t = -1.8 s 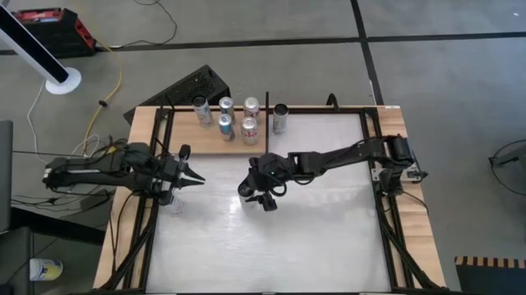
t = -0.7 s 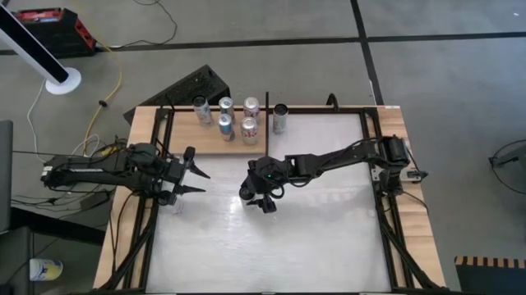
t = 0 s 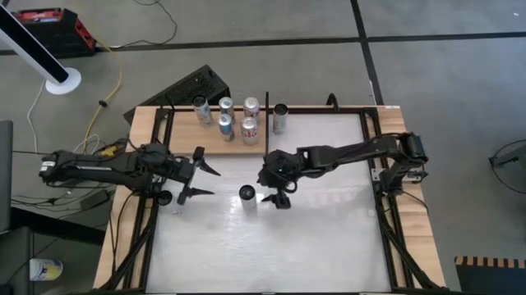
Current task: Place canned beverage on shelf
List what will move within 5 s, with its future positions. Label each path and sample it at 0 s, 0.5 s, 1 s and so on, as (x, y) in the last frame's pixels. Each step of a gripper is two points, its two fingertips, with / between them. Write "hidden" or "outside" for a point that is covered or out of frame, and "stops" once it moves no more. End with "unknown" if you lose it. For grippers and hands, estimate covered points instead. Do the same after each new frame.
white can with black top: (248, 197) (248, 197) (248, 197) (248, 197) (248, 197) (247, 197) (240, 190) (223, 169) (206, 155) (193, 142) (184, 129)
robot's left gripper: (220, 176)/(215, 192) (239, 180)/(232, 197) (250, 186)/(242, 203) (255, 183)/(247, 203) (258, 189)/(250, 209) (257, 189)/(252, 203) (249, 181)/(246, 195) (227, 154)/(229, 168) (205, 139)/(211, 151) (192, 129)/(201, 139) (180, 116)/(190, 124)
robot's right gripper: (261, 201)/(257, 183) (278, 207)/(275, 188) (281, 211)/(279, 192) (281, 212)/(279, 192) (280, 211)/(278, 192) (280, 211)/(278, 191) (282, 213)/(280, 194) (280, 214)/(279, 195) (278, 214)/(276, 196) (275, 215)/(274, 196) (274, 215)/(272, 196)

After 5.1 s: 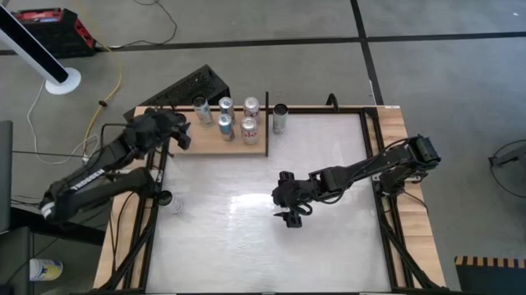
robot's left gripper: (180, 113)/(190, 121) (181, 101)/(191, 109) (184, 107)/(193, 115) (185, 110)/(194, 118) (186, 111)/(196, 121) (183, 104)/(194, 114) (198, 114)/(205, 128) (202, 127)/(205, 136) (202, 139)/(202, 140) (197, 139)/(197, 139) (194, 136)/(194, 136)
robot's right gripper: (274, 215)/(272, 196) (275, 215)/(272, 196) (277, 217)/(274, 198) (277, 217)/(274, 198) (277, 218)/(274, 199) (277, 218)/(275, 199) (278, 216)/(276, 197) (283, 213)/(282, 196) (287, 216)/(288, 200) (285, 212)/(286, 197) (284, 206)/(285, 191)

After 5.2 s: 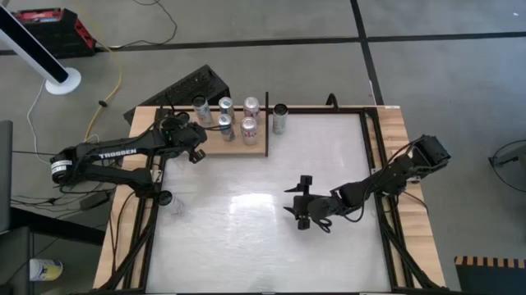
white can with black top: (187, 128) (185, 122) (184, 118) (182, 115) stops
robot's left gripper: (192, 134)/(192, 134) (188, 128)/(188, 128) (184, 127)/(184, 127) (183, 124)/(183, 124) (181, 122)/(181, 122) (182, 122)/(182, 122) (193, 139)/(193, 139) (202, 166)/(202, 166) (210, 159)/(210, 159) (207, 145)/(209, 154) (206, 141)/(211, 158)
robot's right gripper: (284, 206)/(285, 191) (283, 206)/(285, 190) (283, 206)/(285, 191) (283, 207)/(284, 192) (283, 208)/(284, 193) (283, 209)/(284, 193) (282, 209)/(283, 193) (279, 208)/(281, 192) (279, 154)/(288, 141) (284, 124)/(292, 112) (282, 119)/(288, 104)

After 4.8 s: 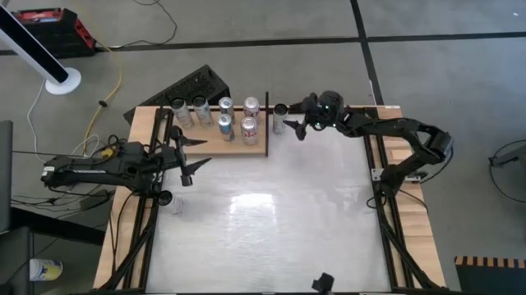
white can with black top: (279, 119) (279, 119) (279, 119) (283, 120) (274, 151) (266, 181) (258, 206) (254, 208) stops
robot's left gripper: (207, 141)/(211, 157) (207, 141)/(211, 158) (206, 140)/(211, 156) (207, 140)/(211, 157) (208, 143)/(211, 159) (213, 150)/(215, 166) (218, 152)/(220, 168) (218, 153)/(219, 170) (218, 154)/(219, 171) (219, 157)/(219, 173) (224, 177)/(218, 194)
robot's right gripper: (284, 120)/(291, 106) (278, 114)/(284, 100) (275, 118)/(281, 104) (277, 118)/(281, 108) (285, 158)/(285, 144) (276, 206)/(272, 190) (255, 214)/(251, 198) (251, 214)/(247, 198) (251, 215)/(247, 198) (253, 217)/(248, 196) (274, 214)/(271, 194)

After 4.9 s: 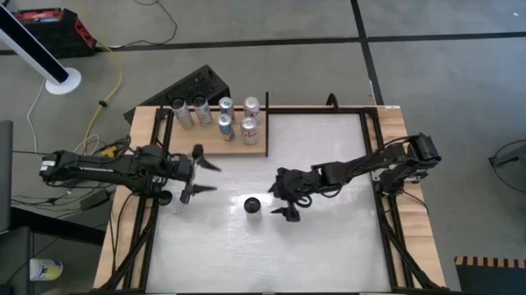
white can with black top: (253, 209) (253, 209) (253, 209) (253, 209) (253, 209) (253, 209) (253, 209) (253, 209) (248, 201) (235, 182) (217, 158)
robot's left gripper: (221, 171)/(217, 187) (236, 180)/(231, 199) (251, 194)/(242, 217) (260, 202)/(251, 224) (262, 197)/(254, 219) (262, 198)/(255, 219) (262, 198)/(255, 219) (261, 199)/(255, 218) (260, 199)/(255, 213) (243, 175)/(241, 190) (218, 142)/(221, 156)
robot's right gripper: (269, 212)/(266, 192) (277, 219)/(275, 199) stops

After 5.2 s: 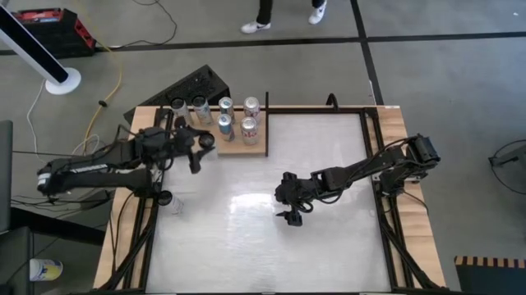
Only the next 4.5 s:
white can with black top: (209, 147) (205, 140) (201, 134) (202, 130) (202, 134) (202, 134) (202, 134) hidden hidden hidden
robot's left gripper: (210, 132)/(215, 145) (200, 117)/(206, 128) (201, 116)/(208, 126) (204, 115)/(210, 125) (205, 117)/(211, 129) (206, 113)/(213, 126) (209, 113)/(215, 124) (214, 125)/(214, 125) (209, 132)/(209, 132) (200, 132)/(200, 132)

